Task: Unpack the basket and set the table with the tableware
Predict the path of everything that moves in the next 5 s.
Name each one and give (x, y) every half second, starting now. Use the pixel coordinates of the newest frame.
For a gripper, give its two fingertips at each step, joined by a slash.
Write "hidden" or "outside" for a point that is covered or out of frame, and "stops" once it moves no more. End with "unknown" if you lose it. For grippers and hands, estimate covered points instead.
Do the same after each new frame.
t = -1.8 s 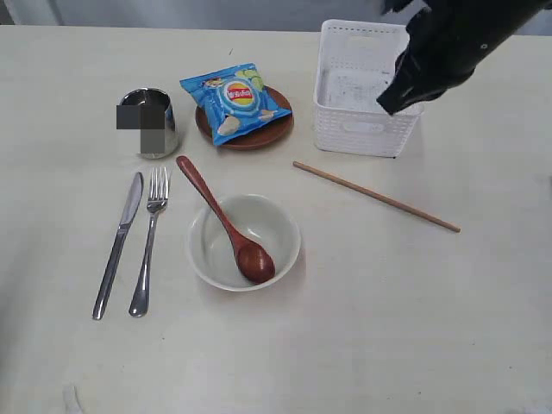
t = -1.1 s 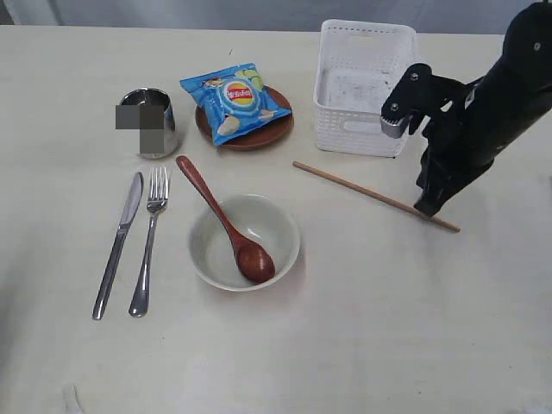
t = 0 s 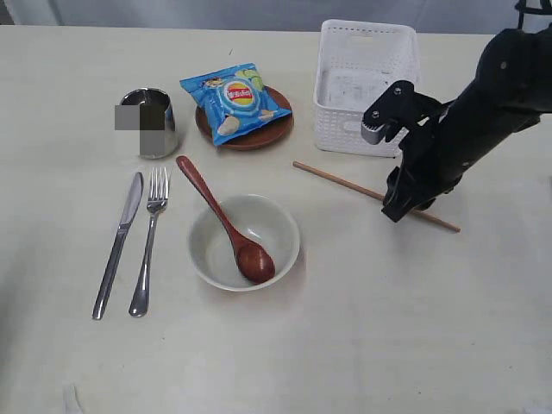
wooden chopstick: (376, 197) (377, 197) (351, 190) (283, 198) (241, 224) stops
robot's right gripper: (388, 209)/(405, 189) (381, 218)/(398, 200) (382, 208)/(384, 205) (294, 181)/(295, 176) (266, 230)/(266, 225) (266, 224)/(267, 213) (331, 104)/(347, 75) outside outside outside (547, 220)/outside

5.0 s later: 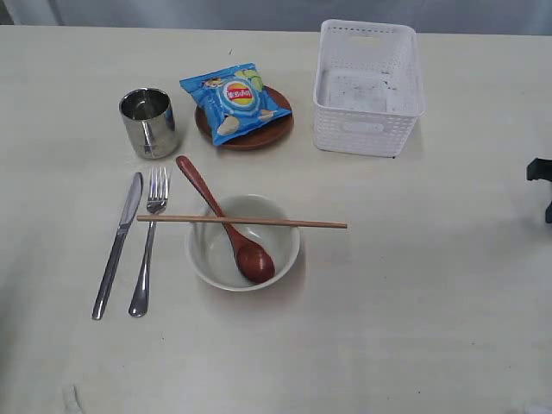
wooden chopstick: hidden hidden (499, 175) (393, 197) (288, 220) (250, 227) (234, 230) (234, 234) stops
robot's right gripper: (547, 220)/outside outside (477, 98)/(481, 98) (264, 124)/(267, 120) (245, 220)/(245, 215) (210, 230)/(211, 226) (206, 233)/(207, 229) (207, 233)/(207, 229) (207, 242)/(209, 220) (209, 217)/(213, 188) (200, 262)/(201, 260)

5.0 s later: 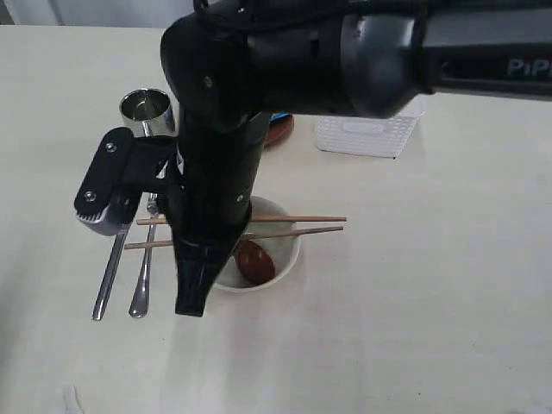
wooden chopstick: (234, 238) (234, 238) (234, 238) (234, 235) (233, 224) stops
white plastic basket: (368, 89) (368, 89) (368, 89) (368, 89) (368, 89) (368, 89) (368, 89) (369, 91) (372, 99) (378, 103) (385, 106)
robot's right gripper: (200, 262)/(201, 260) (155, 305)/(155, 305) (144, 292)/(144, 292) (158, 263)/(158, 263) (166, 237)/(166, 237) (271, 64)/(271, 64) (320, 72)/(331, 66) (362, 103)/(362, 103) (395, 132)/(395, 132) (419, 129)/(419, 129) (429, 130)/(429, 130)

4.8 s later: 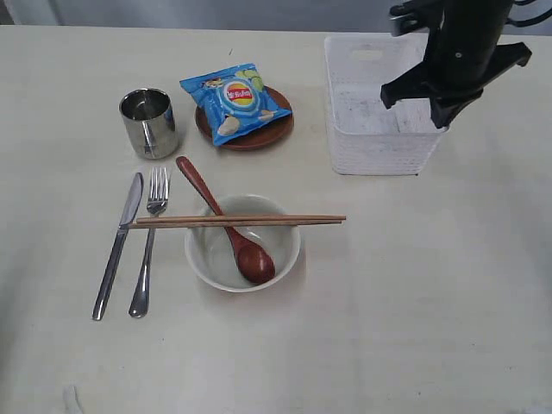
robot's right gripper: (437, 125)/(437, 124) (407, 138)/(407, 138) (395, 109)/(395, 109) outside outside outside outside outside outside outside outside

